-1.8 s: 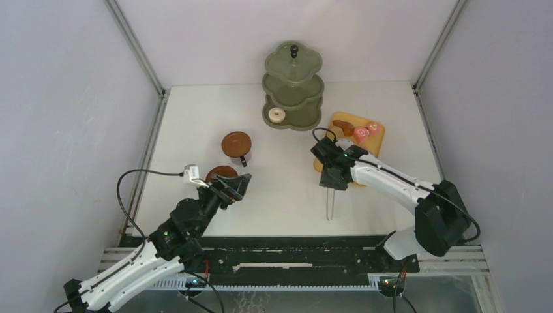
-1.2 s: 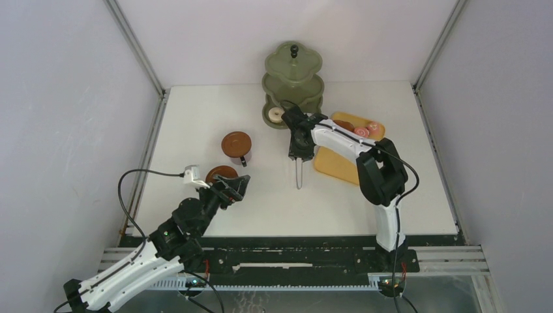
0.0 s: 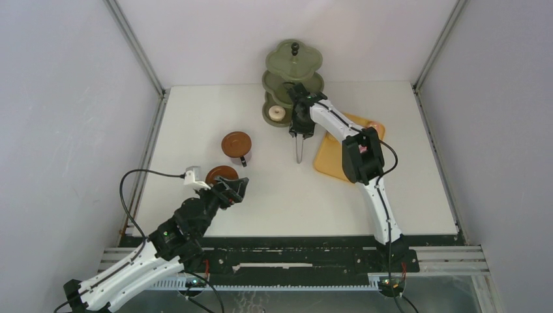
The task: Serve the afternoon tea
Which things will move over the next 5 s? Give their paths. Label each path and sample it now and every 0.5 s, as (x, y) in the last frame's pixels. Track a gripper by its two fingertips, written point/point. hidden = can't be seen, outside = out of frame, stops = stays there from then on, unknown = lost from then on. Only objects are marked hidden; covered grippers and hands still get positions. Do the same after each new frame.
metal tongs: (300, 135) (300, 135) (301, 135) (302, 137) (303, 141) (303, 149) (300, 165) (295, 179) (292, 186) stops
left gripper: (218, 178)/(248, 178) (218, 178)/(248, 179) (217, 178)/(248, 179) (215, 178)/(247, 179) (214, 178)/(247, 179) (214, 178)/(247, 180) (217, 179)/(248, 181) (236, 175)/(260, 182) (250, 169)/(274, 178) (250, 165)/(285, 169) (255, 162)/(288, 160)
right gripper: (294, 134)/(307, 135) (293, 134)/(307, 135) (293, 135)/(310, 136) (295, 139)/(310, 140) (296, 144)/(311, 145) (296, 153)/(312, 153) (292, 170)/(308, 169) (288, 184)/(303, 183) (291, 188)/(302, 188) (299, 182)/(305, 184) (297, 179)/(304, 180)

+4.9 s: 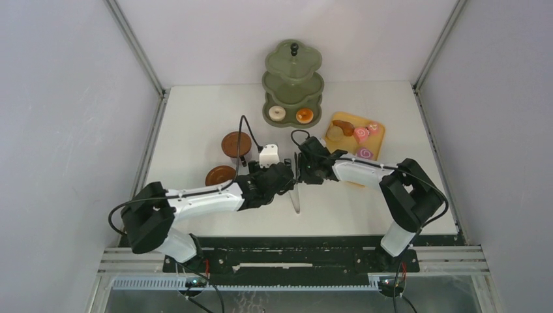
left gripper: (253, 163)/(288, 160) (266, 162)/(290, 162) (278, 162)/(292, 163) (281, 163)/(293, 164) (284, 163)/(293, 163) (276, 161)/(286, 161) (261, 160)/(275, 159) (246, 159)/(265, 157) (230, 158)/(254, 155) (225, 159)/(251, 156) (223, 160)/(251, 156)
right gripper: (297, 179)/(304, 181) (295, 177)/(302, 178) (293, 175)/(300, 176) (297, 175)/(303, 176) (300, 176)/(306, 176) (298, 177)/(308, 175) (294, 177)/(310, 173) (289, 177)/(313, 171) (285, 177)/(315, 169) (283, 179)/(314, 169) (283, 182)/(312, 170)

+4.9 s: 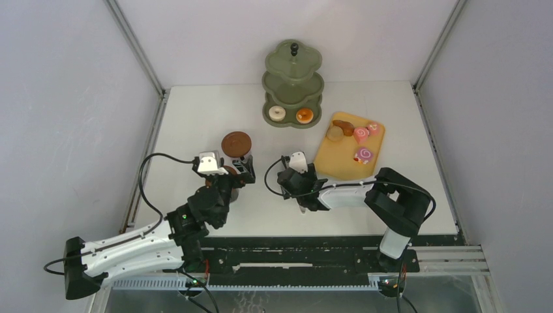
metal tongs: (296, 184) (295, 184) (295, 184) (295, 184) (294, 185) (303, 187) (325, 185) (341, 189) (348, 190) (347, 187) (346, 184)
left gripper: (223, 160)/(251, 156) (222, 160)/(251, 156) (220, 160)/(248, 158) (217, 161)/(245, 159) (219, 163)/(247, 160) (215, 164)/(243, 162) (216, 168)/(243, 164) (217, 170)/(246, 165) (219, 170)/(248, 166) stops
right gripper: (283, 182)/(312, 169) (284, 183)/(311, 173) (284, 187)/(309, 178) (284, 192)/(308, 184) (286, 189)/(302, 187) (295, 189)/(309, 189) (318, 184)/(332, 187) (335, 184)/(349, 189) (341, 184)/(356, 189) (340, 182)/(355, 187) (339, 180)/(354, 184)

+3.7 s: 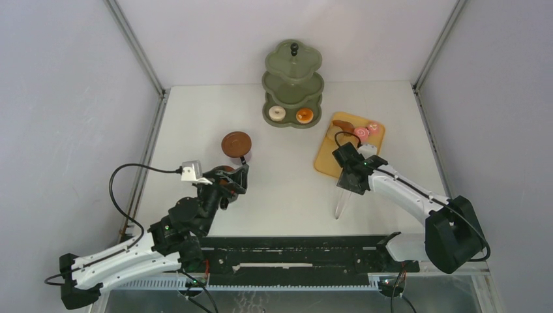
metal tongs: (348, 191) (347, 188) (346, 186) (345, 183) (344, 180) (343, 178) (342, 175) (342, 172) (341, 169) (340, 167) (339, 164)
left gripper: (218, 170)/(247, 166) (219, 170)/(249, 166) (221, 170)/(250, 167) (223, 171)/(251, 167) (225, 171)/(253, 168) (226, 171)/(254, 168) (228, 171)/(256, 169) (230, 171)/(257, 169) (232, 171)/(259, 170) stops
right gripper: (341, 185)/(357, 190) (340, 183)/(356, 188) (339, 181)/(355, 186) (338, 179)/(354, 183) (337, 177)/(352, 181) (336, 175)/(351, 179) (335, 173)/(350, 176) (334, 171)/(349, 174) (333, 169)/(348, 172) (332, 167)/(347, 169) (331, 165)/(346, 167)

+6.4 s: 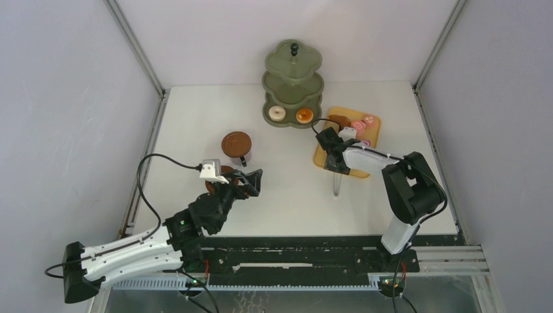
metal tongs: (338, 168) (341, 169) (348, 170) (352, 173) (353, 173) (355, 169) (355, 168) (348, 167) (338, 164) (315, 148) (298, 134)
magenta swirl cake: (363, 146) hidden hidden hidden hidden hidden hidden hidden (339, 132) (311, 115) (291, 102)
right gripper: (330, 169)/(346, 170) (333, 169)/(349, 171) (341, 168)/(357, 173) (344, 168)/(361, 174) (345, 168)/(363, 174) (347, 164)/(363, 169) (349, 163)/(363, 167) (342, 163)/(356, 166) (332, 160)/(346, 163) (309, 145)/(323, 146) (292, 131)/(305, 131)

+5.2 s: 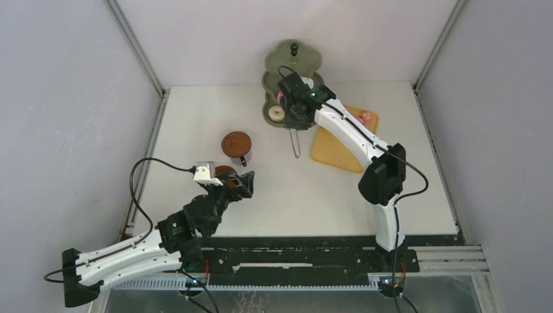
metal tongs: (292, 128) (286, 124) (287, 117) (288, 115) (287, 116) (287, 117) (298, 133) (315, 152) (334, 164) stops
magenta swirl cake: (284, 98) (279, 94) (281, 89) stops
left gripper: (227, 174)/(253, 172) (227, 174)/(253, 172) (229, 172)/(255, 170) (230, 171)/(255, 168) (229, 170)/(254, 167) (229, 169)/(254, 166) (237, 164)/(260, 165) (258, 150)/(276, 156) (279, 122)/(295, 131) (266, 106)/(288, 114) (267, 97)/(290, 103)
right gripper: (286, 125)/(299, 125) (280, 121)/(293, 121) (281, 115)/(294, 115) (281, 113)/(295, 114) (281, 114)/(295, 114) (281, 114)/(296, 115) (292, 130)/(306, 132) (310, 149)/(324, 151) (330, 160)/(343, 165) (332, 155)/(344, 161) (332, 153)/(344, 161)

